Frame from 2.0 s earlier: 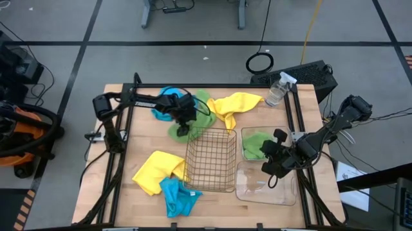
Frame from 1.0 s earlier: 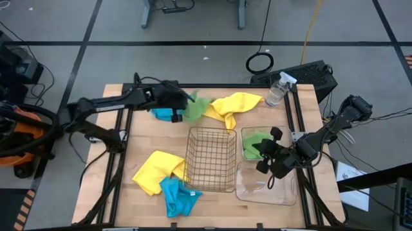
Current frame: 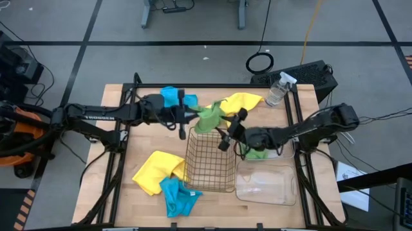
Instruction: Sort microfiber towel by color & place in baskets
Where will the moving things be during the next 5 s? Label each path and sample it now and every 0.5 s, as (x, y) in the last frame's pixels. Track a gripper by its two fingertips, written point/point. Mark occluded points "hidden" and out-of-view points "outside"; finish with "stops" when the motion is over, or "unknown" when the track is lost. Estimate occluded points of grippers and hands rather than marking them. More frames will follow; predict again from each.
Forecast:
green microfiber towel: (209, 118) (207, 124) (214, 122) (216, 125) (217, 129) (217, 134) (216, 137) (217, 132) (218, 131) (220, 131) (223, 131)
robot's left gripper: (205, 114)/(205, 114) (209, 122)/(209, 122) (211, 118)/(211, 119) (212, 111)/(213, 115) (211, 106)/(214, 118) (217, 119)/(217, 131) (217, 129)/(217, 129) (216, 123)/(216, 123) (217, 123)/(217, 123) (219, 124)/(219, 125) (220, 133)/(219, 133)
robot's right gripper: (213, 123)/(218, 115) (208, 118)/(209, 116) (210, 118)/(210, 118) (211, 120)/(211, 119) (210, 124)/(210, 123) (210, 133)/(210, 132) (211, 133)/(211, 132) (227, 132)/(228, 123) (234, 143)/(236, 128) (225, 141)/(226, 123) (214, 135)/(215, 124)

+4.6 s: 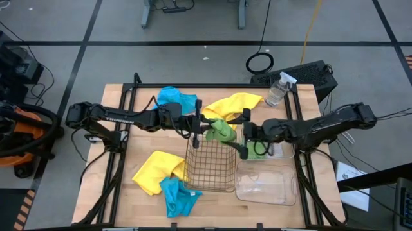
green microfiber towel: (221, 131) (223, 131) (225, 131) (235, 134) (250, 137) (259, 140) stops
robot's left gripper: (219, 125)/(219, 126) (220, 133)/(219, 134) (217, 130)/(216, 138) (209, 129)/(208, 141) (196, 113)/(198, 125) stops
robot's right gripper: (221, 141)/(223, 123) (214, 134)/(215, 126) (219, 129)/(219, 128) (235, 133)/(235, 132) (261, 136)/(261, 135) (275, 139)/(276, 138) (275, 143)/(280, 139) (276, 148)/(283, 143) (274, 148)/(275, 147) (280, 147)/(281, 147) (276, 143)/(281, 139)

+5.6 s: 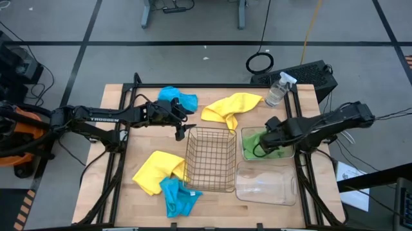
wire basket: (210, 159) (210, 159) (210, 159) (205, 160) (200, 162) (198, 162) (198, 162) (201, 159) stops
robot's left gripper: (194, 113)/(196, 125) (194, 114)/(195, 125) (193, 115)/(195, 126) (184, 131)/(186, 142) (177, 143)/(179, 153) (177, 143)/(178, 154) (190, 140)/(191, 152) (201, 134)/(202, 147) (206, 135)/(206, 148) (203, 137)/(203, 150) (201, 139)/(201, 151)
robot's right gripper: (273, 139)/(279, 134) (268, 143)/(269, 142) (268, 135)/(272, 132) (250, 137)/(254, 133) (243, 140)/(246, 135) (238, 145)/(240, 140) (217, 158)/(218, 155) (218, 159)/(218, 158) (221, 160)/(221, 160) (221, 162)/(221, 162) (222, 165)/(222, 165)

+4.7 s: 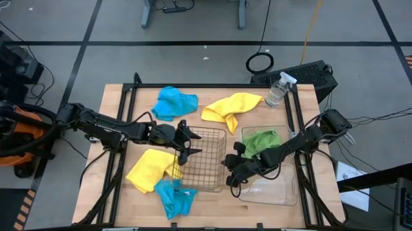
yellow microfiber towel: (153, 169) (153, 169) (153, 169) (153, 169) (152, 170) (153, 168) (157, 163) (170, 154) (184, 144) (194, 140) (199, 145)
robot's left gripper: (201, 138)/(202, 150) (195, 138)/(195, 150) (172, 147)/(173, 159) (179, 145)/(180, 157) (165, 149)/(166, 160) (155, 154)/(155, 165) (157, 150)/(157, 151) (166, 143)/(166, 144) (176, 133)/(176, 134) (188, 139)/(188, 140) (196, 144)/(196, 145)
robot's right gripper: (221, 163)/(221, 163) (223, 163)/(223, 163) (231, 160)/(231, 160) (231, 161)/(231, 161) (234, 166)/(234, 166) (230, 167)/(230, 167) (228, 163)/(228, 163) (224, 164)/(224, 164) (222, 158)/(222, 158) (213, 159)/(214, 153) (201, 158)/(206, 142)

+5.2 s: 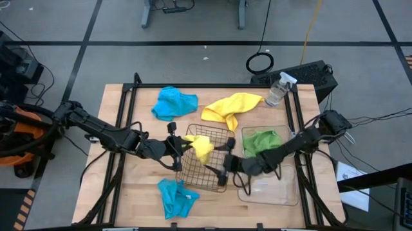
yellow microfiber towel: (201, 147) (205, 141) (211, 142) (214, 142) (218, 143) (221, 150) (222, 159) (223, 164) (223, 161) (222, 154) (222, 147)
robot's left gripper: (195, 143)/(196, 144) (197, 138)/(197, 139) (206, 139)/(206, 141) (208, 144)/(209, 148) (202, 135)/(204, 147) (207, 145)/(207, 157) (216, 157)/(217, 169) (214, 156)/(216, 168) (215, 149)/(218, 161) (216, 148)/(218, 160) (213, 143)/(217, 154)
robot's right gripper: (204, 164)/(208, 148) (208, 157)/(217, 138) (204, 152)/(208, 141) (209, 144)/(210, 143) (221, 144)/(221, 143) (220, 155)/(220, 154) (215, 156)/(215, 154) (219, 174)/(218, 160) (220, 181)/(217, 164) (214, 166)/(214, 151) (213, 154)/(213, 152)

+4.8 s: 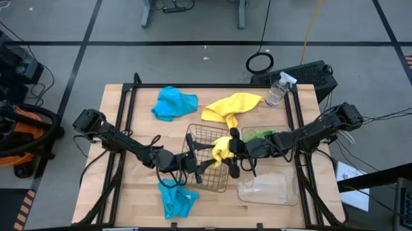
yellow microfiber towel: (222, 150) (223, 142) (220, 129) (209, 136) (208, 141) stops
robot's left gripper: (216, 147)/(218, 159) (207, 140)/(211, 151) (214, 144)/(214, 155) (204, 137)/(204, 150) (187, 149)/(187, 161) (180, 161)/(179, 173) (183, 162)/(182, 174) (182, 163)/(181, 176) (179, 160)/(179, 171) (187, 163)/(187, 174) (186, 166)/(185, 178)
robot's right gripper: (213, 158)/(213, 148) (218, 148)/(218, 147) (216, 137)/(216, 136) (205, 144)/(206, 143) (209, 145)/(209, 143) (209, 147)/(210, 140) (214, 148)/(215, 136) (226, 128)/(226, 117) (229, 111)/(231, 101) (228, 114)/(229, 105) (230, 114)/(230, 110)

